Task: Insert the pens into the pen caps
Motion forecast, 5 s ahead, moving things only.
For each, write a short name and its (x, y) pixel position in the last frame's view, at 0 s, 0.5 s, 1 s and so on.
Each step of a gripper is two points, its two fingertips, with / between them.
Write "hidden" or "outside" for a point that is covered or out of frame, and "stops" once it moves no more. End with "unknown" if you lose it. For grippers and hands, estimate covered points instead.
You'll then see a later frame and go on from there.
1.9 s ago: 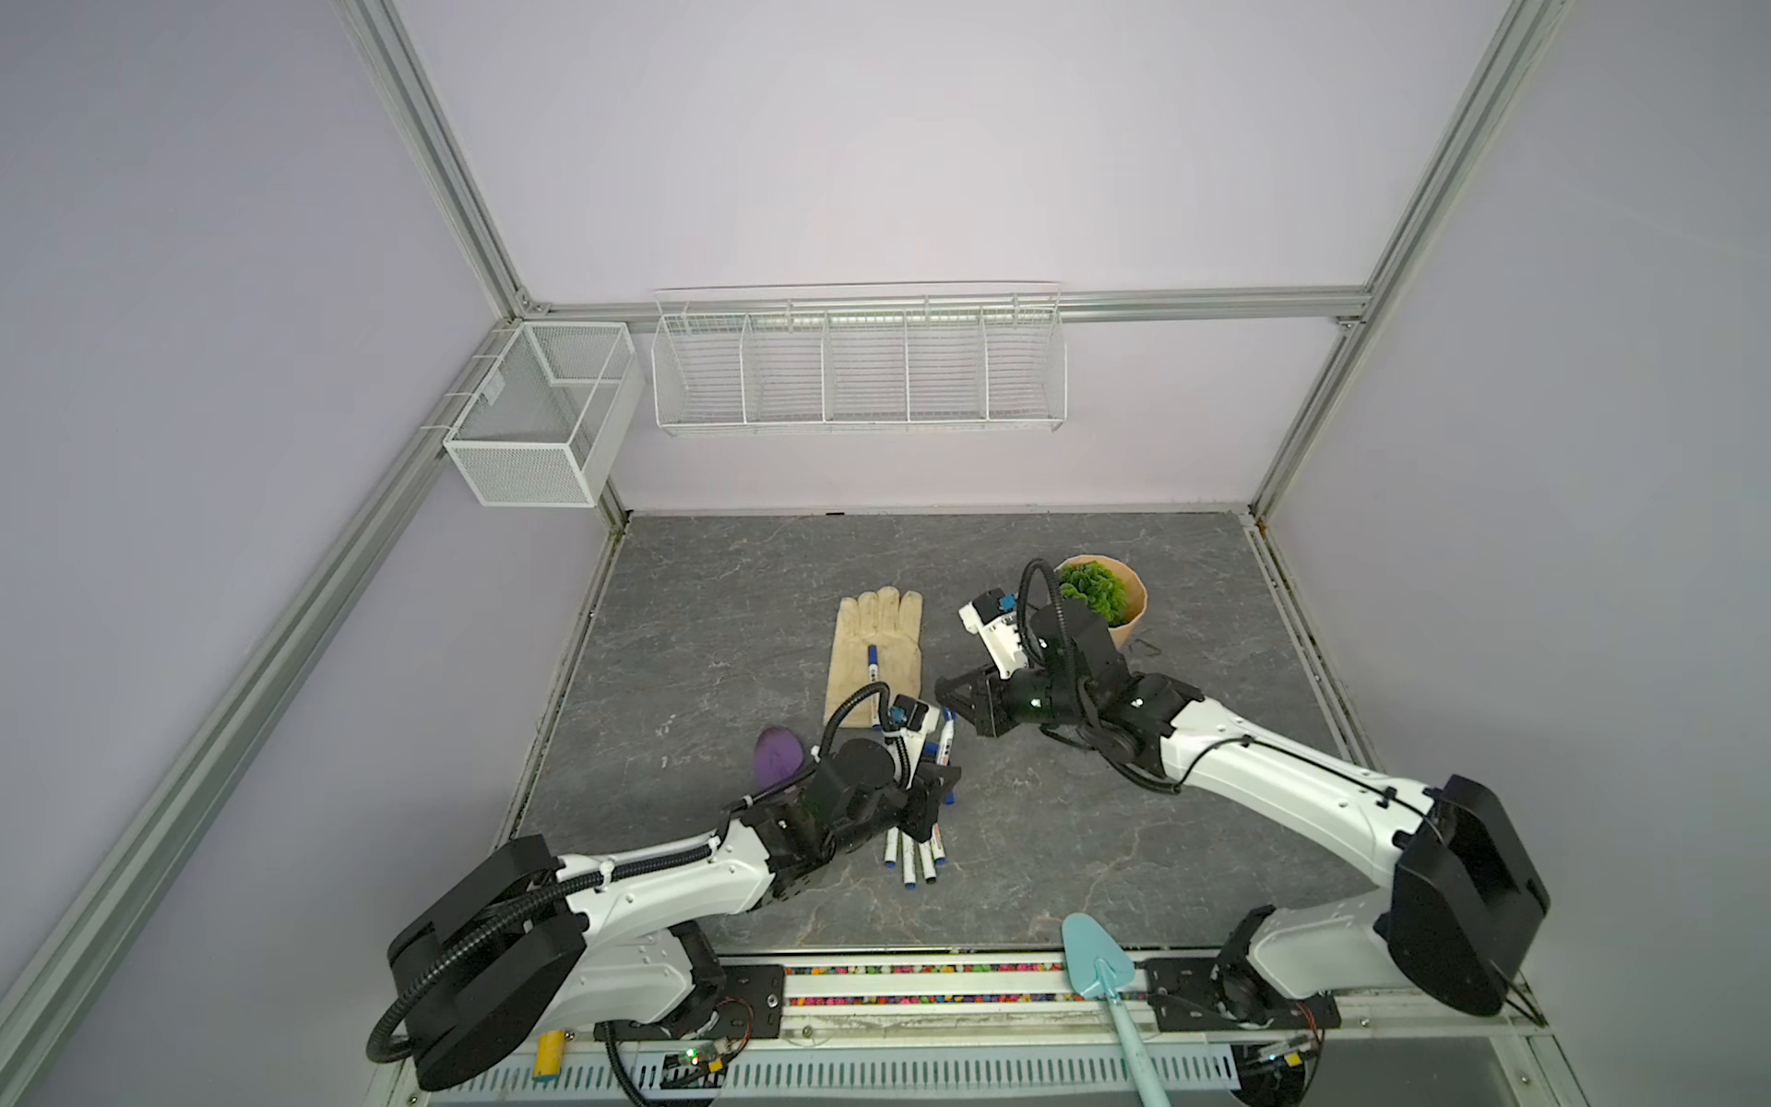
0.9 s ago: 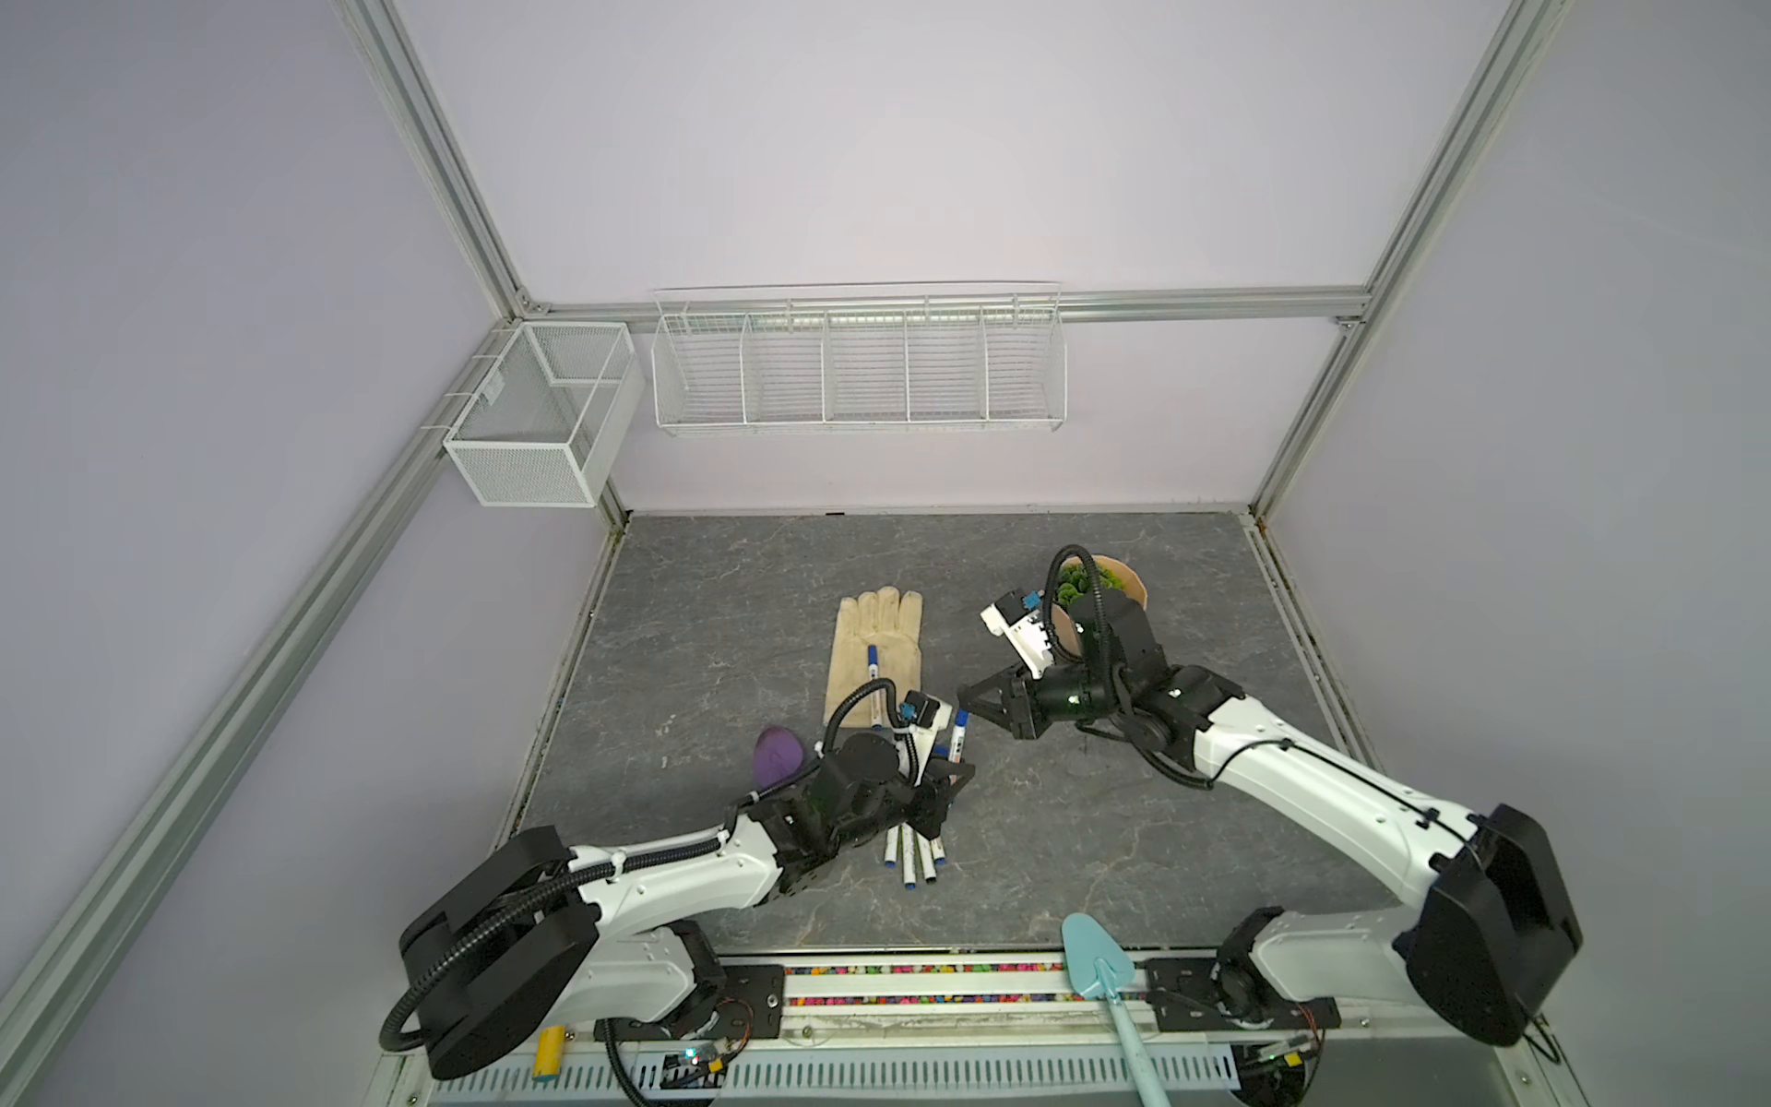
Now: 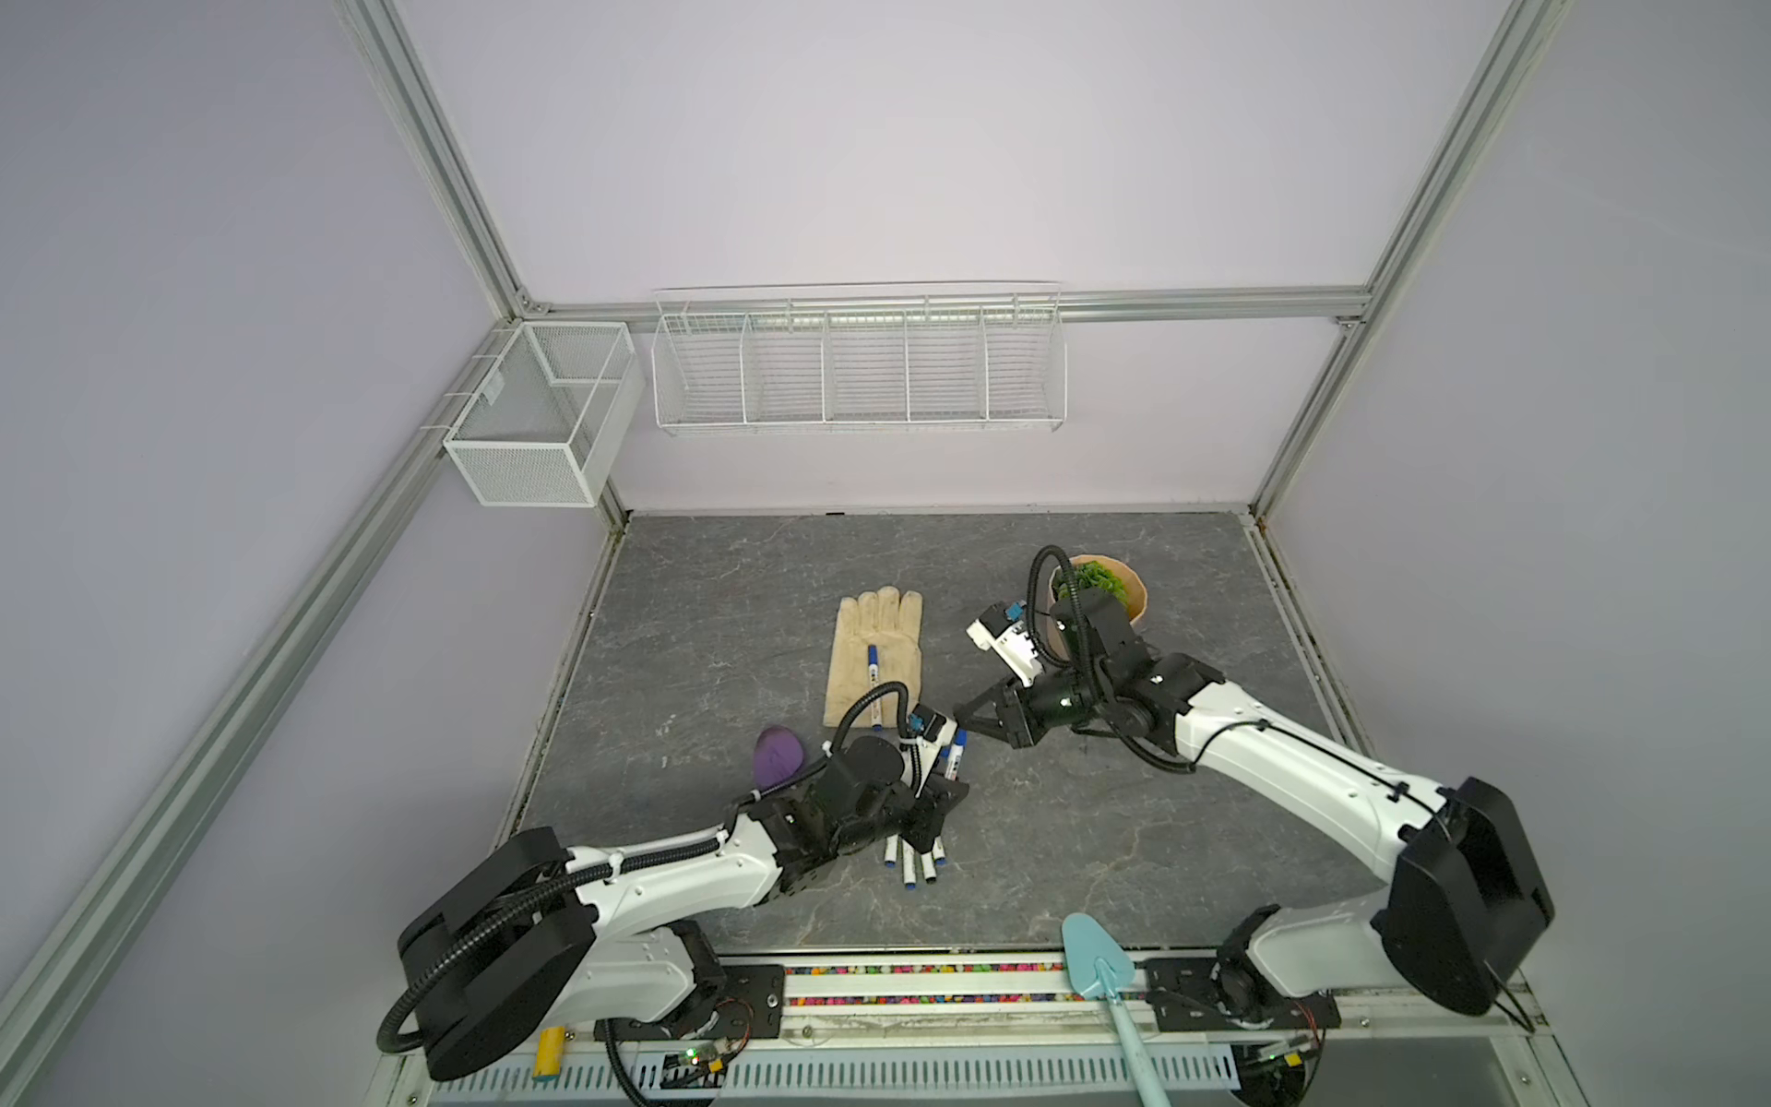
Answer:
white marker pen: (949, 772) (948, 779) (948, 780) (948, 787) (944, 794) (923, 753) (902, 706) hidden hidden (899, 684) (903, 688)
blue pen cap: (963, 736) (963, 747) (964, 750) (966, 756) (961, 764) (929, 720) (899, 670) hidden hidden (899, 650) (906, 653)
left gripper: (955, 780)/(969, 789) (952, 789)/(963, 798) (950, 792)/(961, 803) (952, 795)/(963, 805) (948, 800)/(959, 809) (931, 761)/(942, 772) (886, 703)/(897, 715) (856, 684)/(870, 695) (861, 681)/(877, 689) (901, 695)/(911, 708) (913, 703)/(921, 715)
right gripper: (955, 711)/(960, 725) (953, 722)/(960, 733) (954, 726)/(963, 737) (961, 734)/(970, 745) (957, 742)/(966, 753) (959, 740)/(968, 751) (983, 732)/(989, 744) (996, 728)/(1002, 739) (1001, 731)/(1007, 742) (973, 702)/(978, 713) (935, 688)/(941, 700)

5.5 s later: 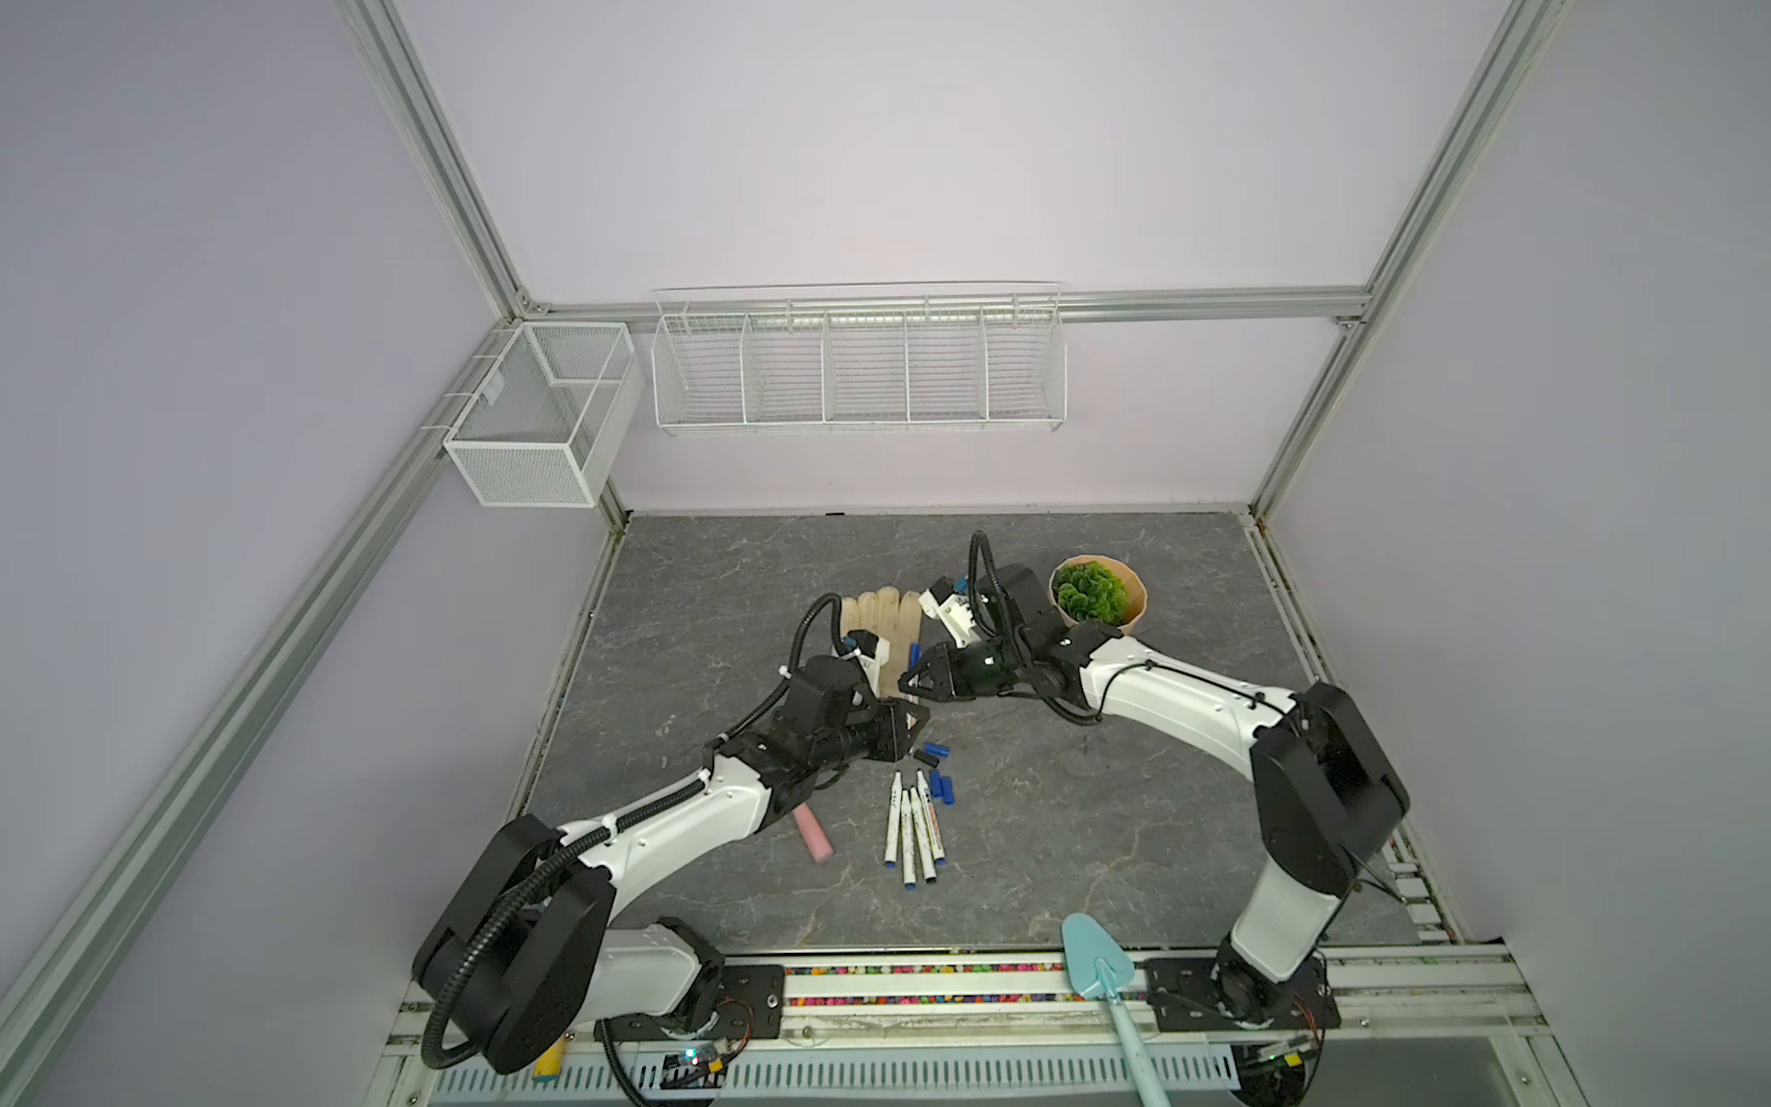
white marker pen: (908, 692) (896, 689) (865, 691) (847, 690) stops
blue pen cap: (913, 656) (902, 653) (867, 655) (847, 659) stops
white marker pen: (894, 819) (894, 819) (894, 819) (894, 819) (894, 819) hidden hidden (941, 728) stops
left gripper: (919, 708)/(927, 720) (916, 736)/(935, 761) (885, 773)/(897, 808) (873, 799)/(878, 839) (881, 814)/(893, 837) (887, 819)/(901, 828) (914, 804)/(926, 812) (933, 769)/(944, 775) (942, 753)/(954, 759) stops
right gripper: (899, 678)/(905, 692) (888, 667)/(894, 681) (904, 672)/(910, 684) (934, 685)/(940, 696) (954, 696)/(960, 707) (966, 697)/(971, 708) (973, 695)/(978, 706) (954, 697)/(960, 708) stops

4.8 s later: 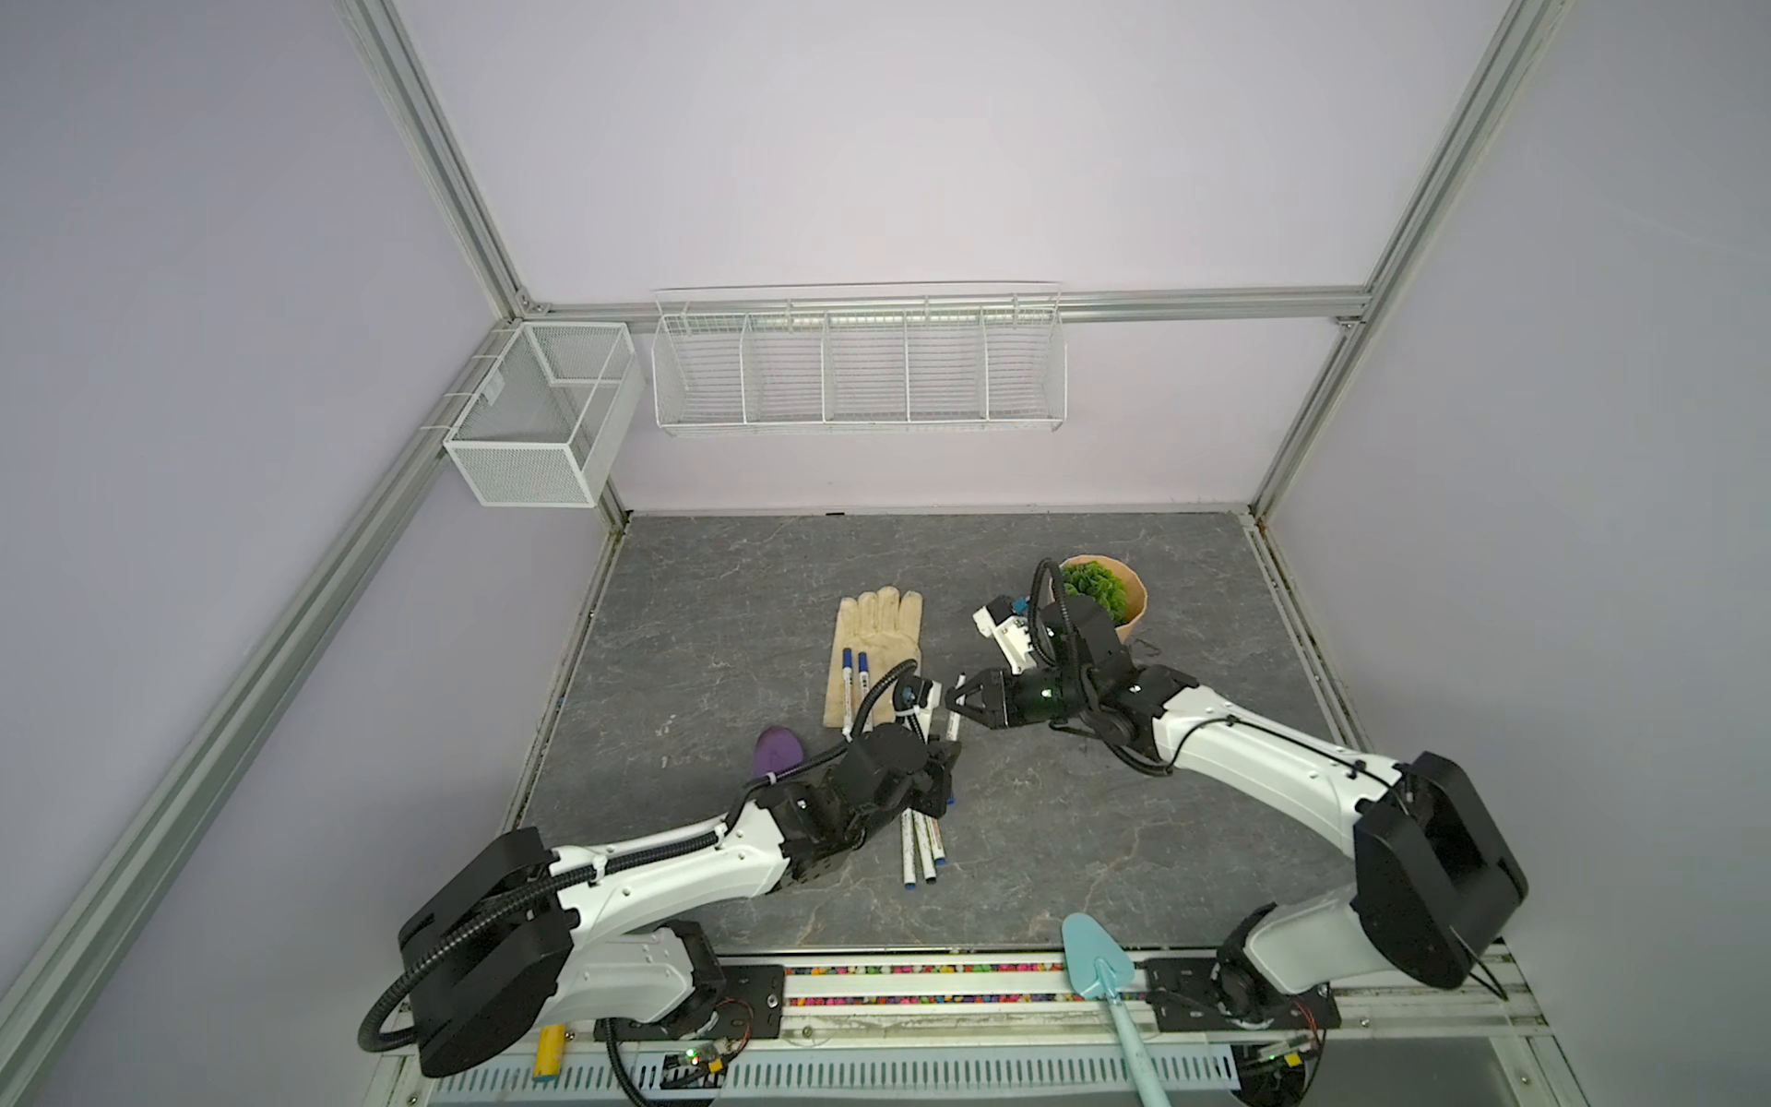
white marker pen: (952, 733) (949, 728) (940, 727) (899, 723) (880, 728) (880, 728) (880, 728) (893, 730) (926, 735) (948, 739) (966, 742)
blue pen cap: hidden hidden hidden (946, 792) (946, 792) hidden hidden hidden (992, 708) (986, 699) (982, 692)
left gripper: (946, 747)/(960, 753) (946, 744)/(960, 750) (940, 743)/(954, 749) (899, 754)/(913, 759) (880, 758)/(896, 761) (880, 758)/(896, 761) (880, 758)/(896, 761) (892, 758)/(908, 762) (922, 759)/(937, 764) (942, 760)/(957, 766) (957, 761)/(974, 767)
right gripper: (946, 695)/(952, 708) (944, 700)/(949, 711) (941, 705)/(947, 716) (942, 724)/(948, 736) (931, 773)/(945, 790) (942, 782)/(956, 797) (948, 784)/(961, 797) (963, 751)/(973, 764) (983, 688)/(992, 705) (978, 676)/(986, 693) (974, 667)/(982, 684)

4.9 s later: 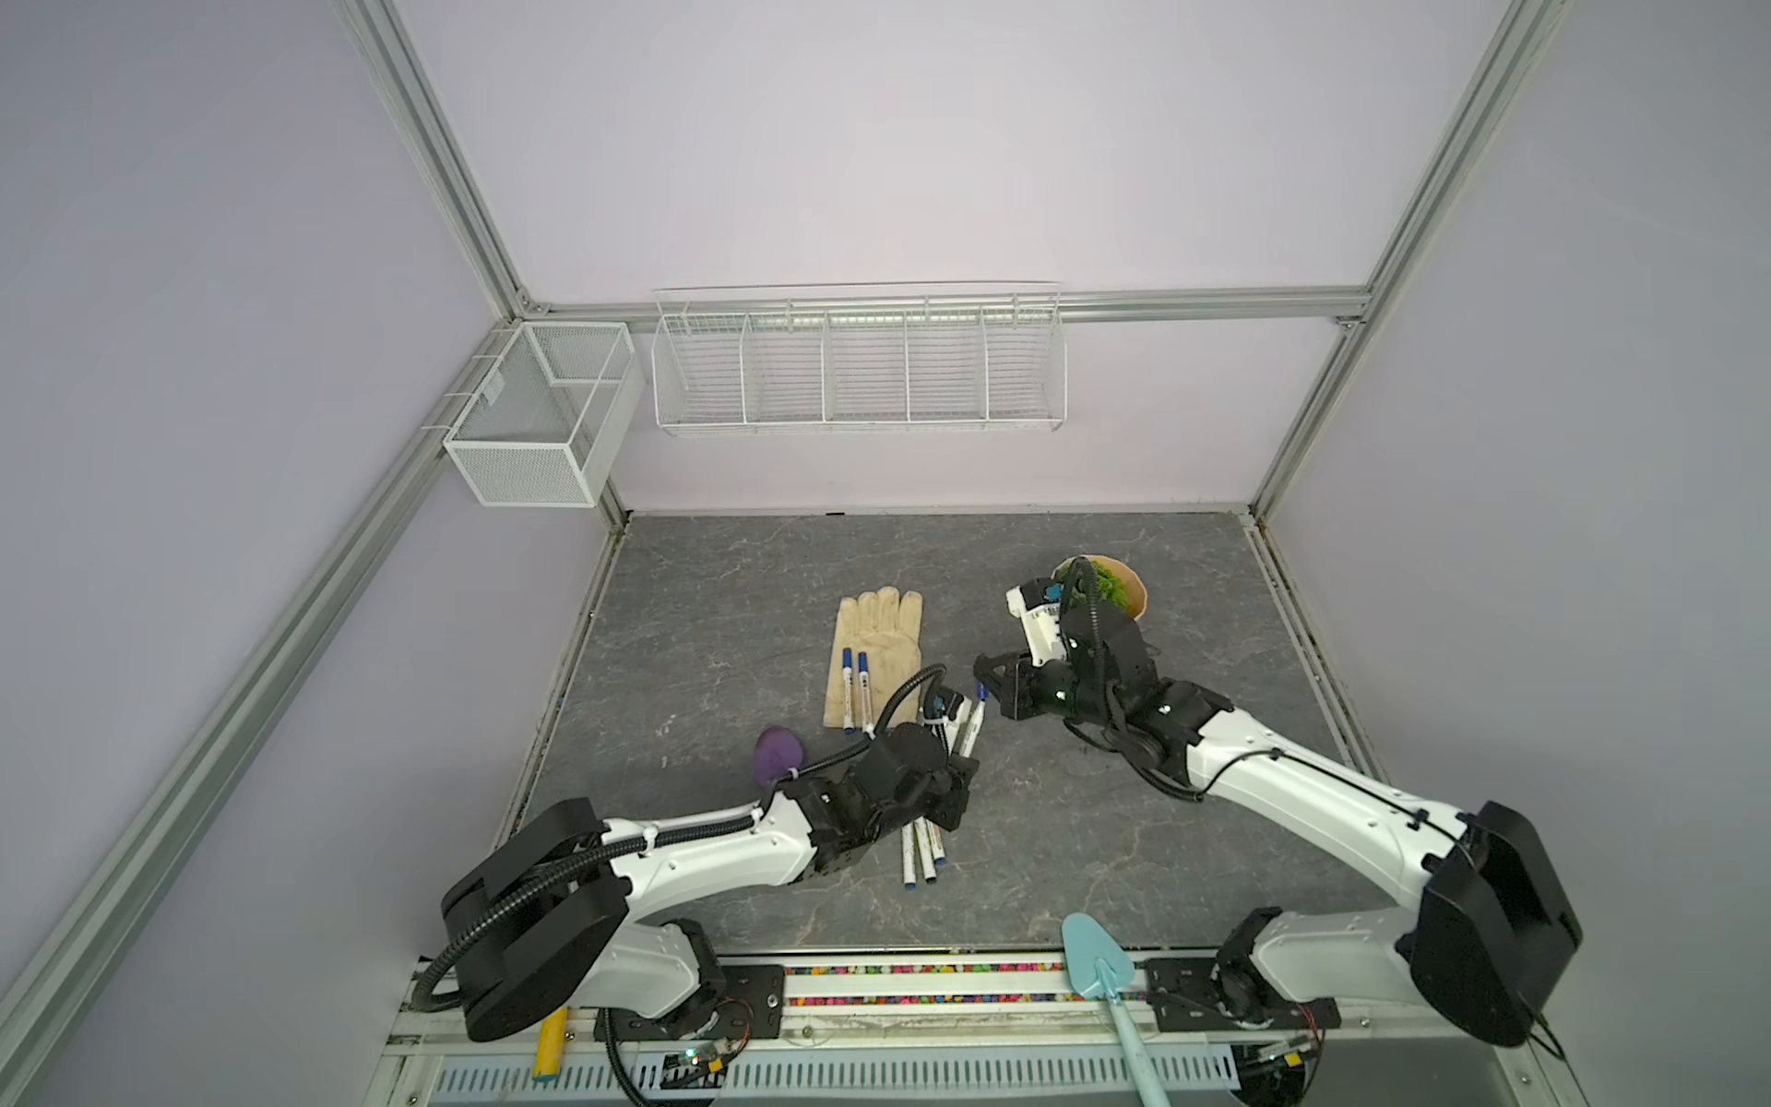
white marker pen: (966, 742) (963, 748) (956, 748) (950, 756) (946, 762) (943, 769) (937, 780) (926, 766) (934, 706) (889, 664) hidden
blue pen cap: (982, 692) (980, 701) (971, 707) (962, 720) (960, 724) (960, 728) (956, 740) (939, 732) (943, 669) (888, 629) hidden
left gripper: (957, 761)/(974, 767) (957, 763)/(974, 769) (953, 764)/(970, 769) (950, 773)/(966, 780) (944, 779)/(959, 787) (937, 785)/(951, 794) (930, 794)/(944, 803) (924, 784)/(938, 792) (938, 730)/(950, 739) (890, 689)/(903, 697) (875, 679)/(898, 685)
right gripper: (974, 667)/(982, 684) (972, 678)/(978, 692) (969, 683)/(975, 697) (958, 692)/(963, 706) (955, 703)/(962, 717) (955, 714)/(963, 727) (950, 725)/(958, 736) (939, 724)/(947, 735) (971, 729)/(979, 741) (990, 717)/(996, 728) (996, 721)/(1001, 732)

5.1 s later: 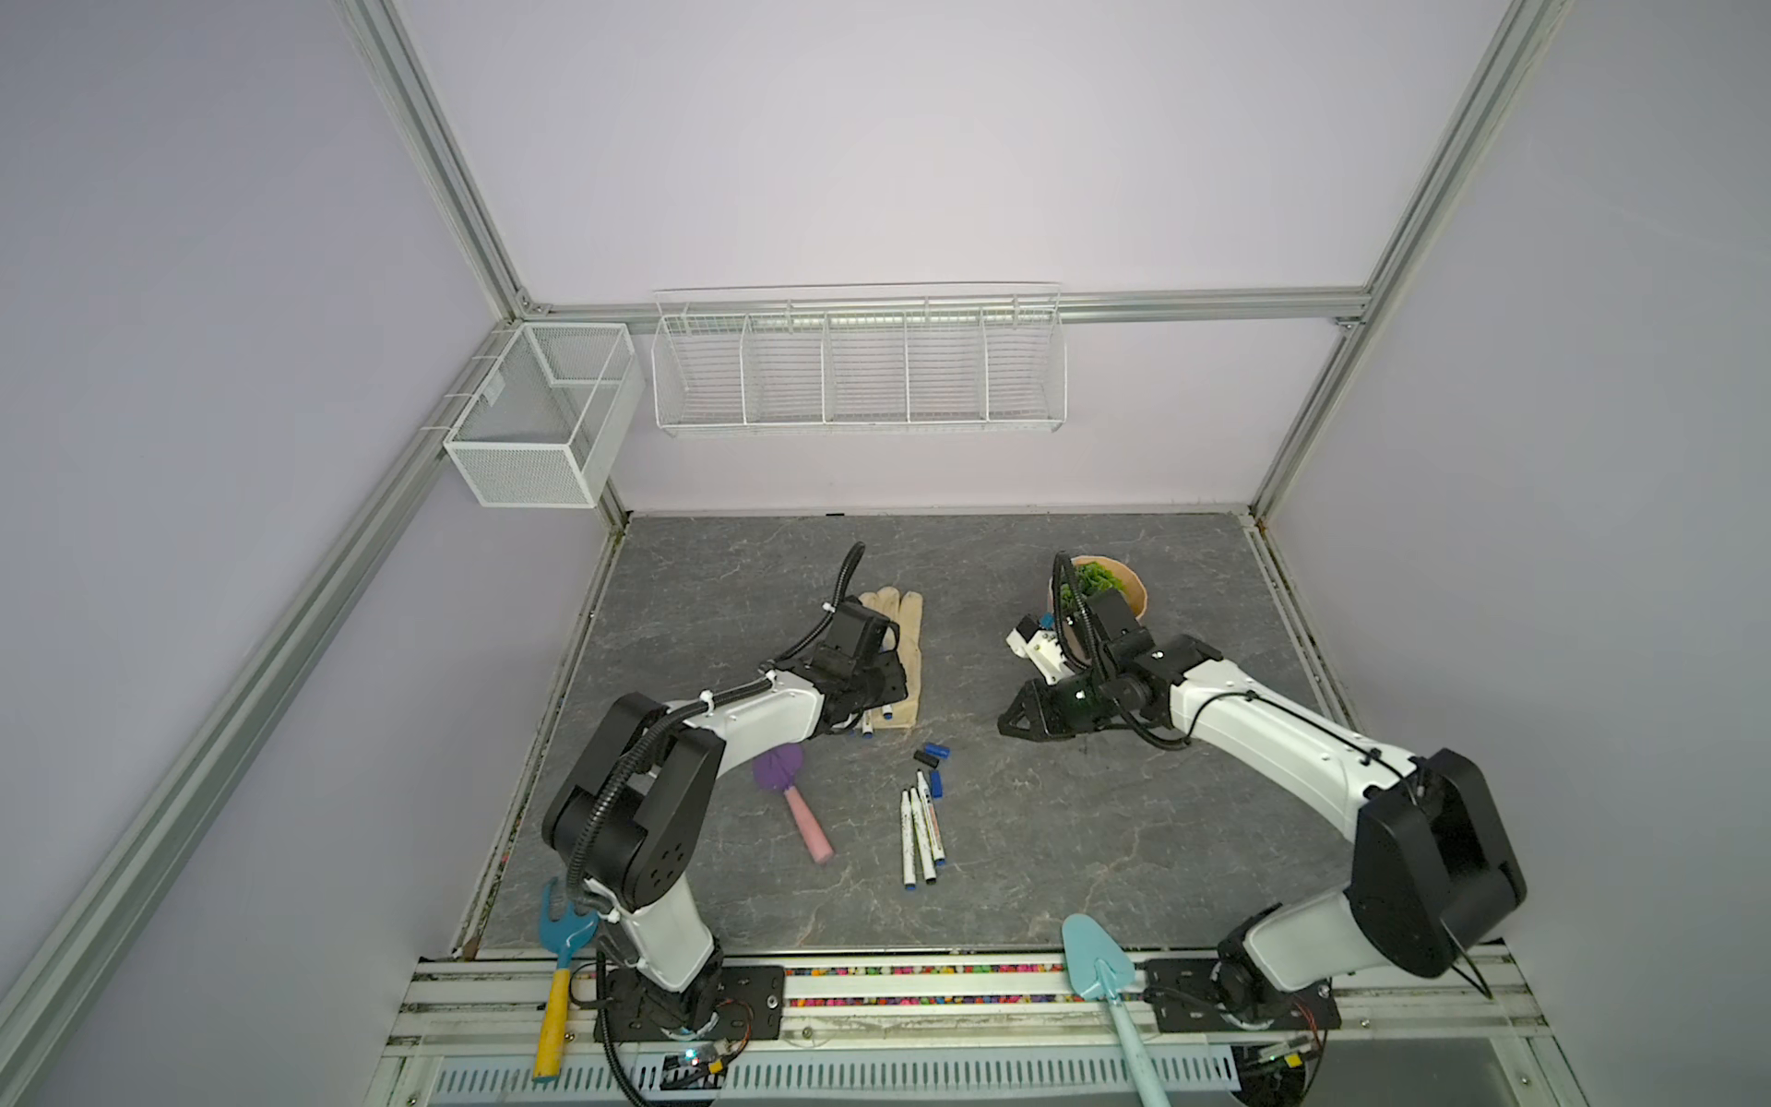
white marker pen: (908, 839) (908, 839) (908, 839) hidden hidden hidden (946, 744) (952, 749) (952, 746) (946, 740) (916, 734)
left gripper: (875, 678)/(899, 684) (902, 708)/(924, 714) (902, 833)/(927, 833) (900, 844)/(920, 844) (902, 841)/(916, 841) (929, 807)/(943, 811) (941, 772)/(955, 778) (944, 766)/(960, 772) (944, 763)/(960, 769) (941, 761)/(955, 767) (916, 762)/(931, 767)
right gripper: (996, 722)/(1002, 733) (1002, 722)/(1007, 733) (1002, 725)/(1007, 736) (1002, 725)/(1007, 736) (1002, 725)/(1007, 736) (984, 721)/(990, 732) (955, 714)/(960, 725) (951, 717)/(957, 728) (949, 720)/(954, 731) (945, 722)/(951, 734) (935, 736)/(944, 750)

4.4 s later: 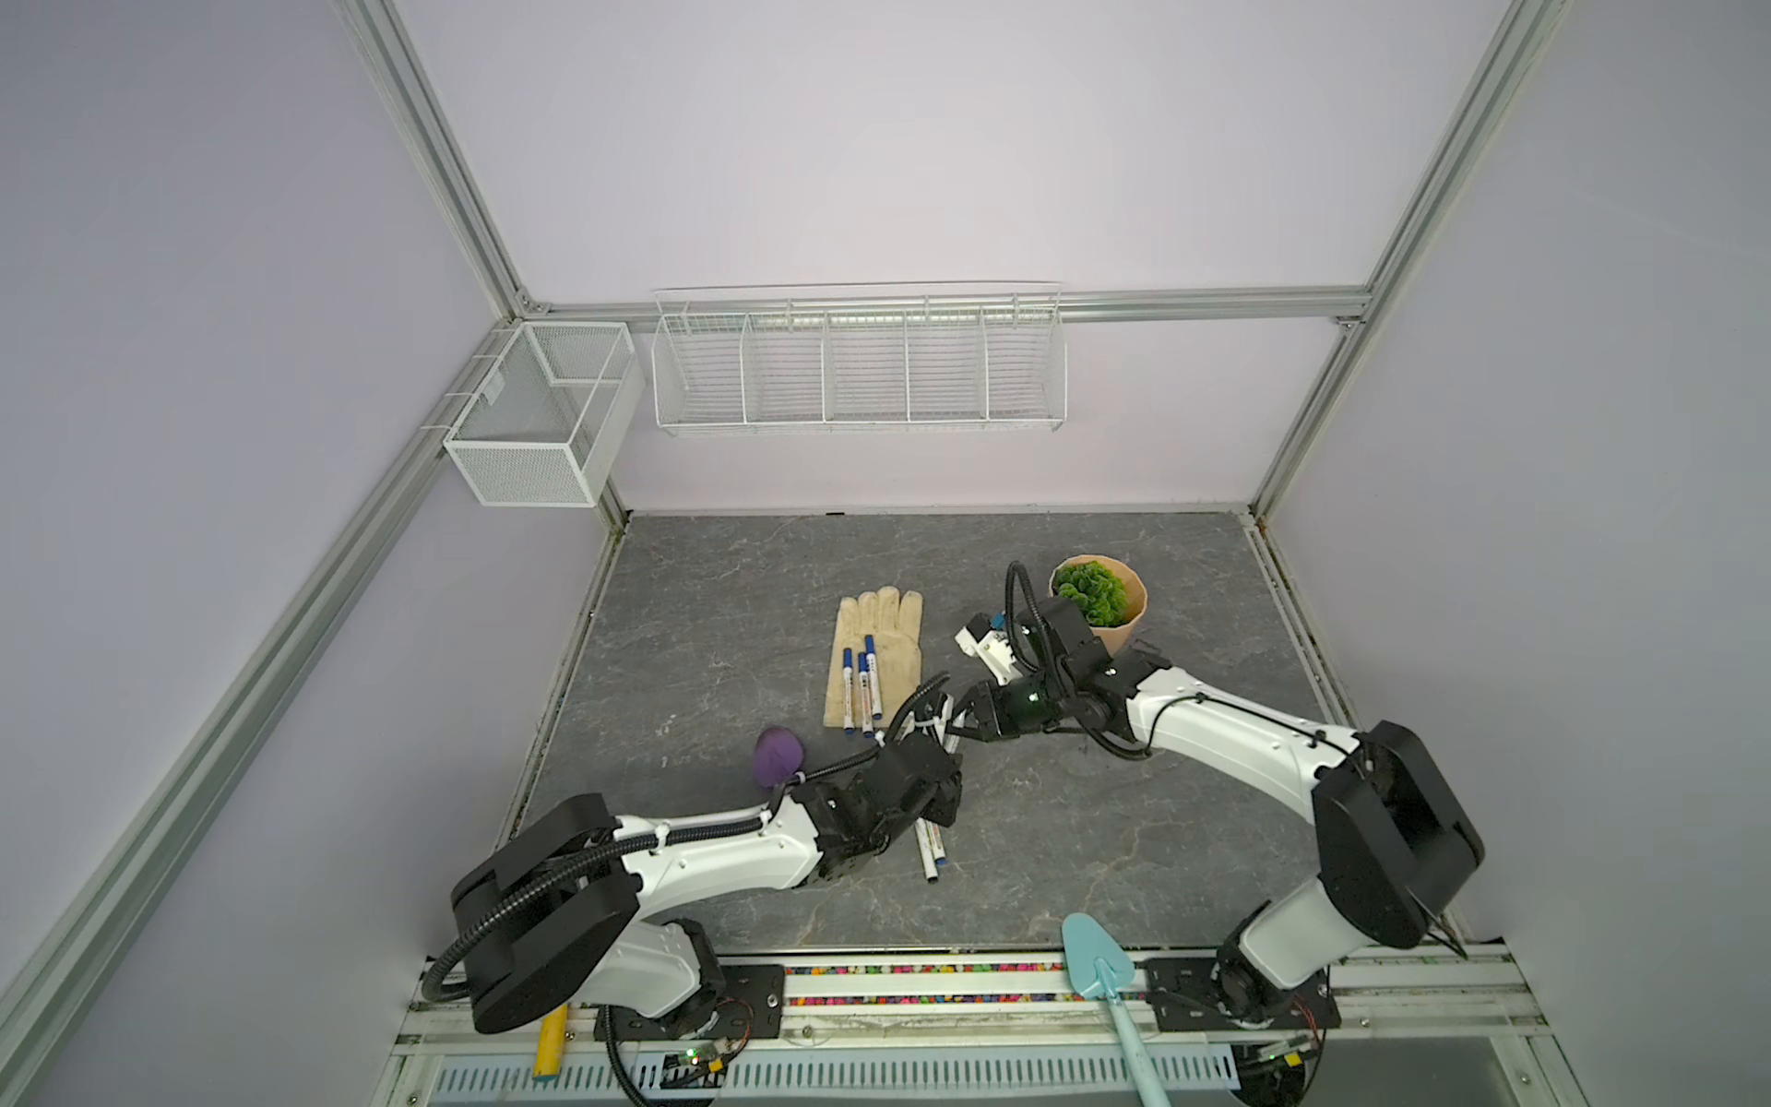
white marker pen: (952, 742) (922, 735) (892, 729) (875, 725) (875, 725) (878, 727) (902, 737) (941, 750) (943, 752) (944, 756) (952, 728)
blue pen cap: hidden hidden hidden (935, 786) hidden hidden hidden hidden hidden hidden (952, 681)
left gripper: (946, 761)/(960, 767) (921, 762)/(936, 767) (895, 763)/(911, 767) (880, 764)/(896, 767) (880, 764)/(896, 767) (882, 764)/(898, 767) (904, 763)/(920, 767) (941, 761)/(957, 767) (943, 763)/(960, 769) (944, 764)/(960, 769) (960, 736)/(974, 744)
right gripper: (946, 720)/(952, 731) (937, 733)/(946, 747) (927, 747)/(939, 763) (924, 762)/(938, 777) (930, 778)/(944, 789) (949, 776)/(961, 787) (959, 739)/(968, 751) (952, 681)/(957, 695) (945, 688)/(950, 702) (944, 697)/(949, 711) (946, 675)/(952, 689)

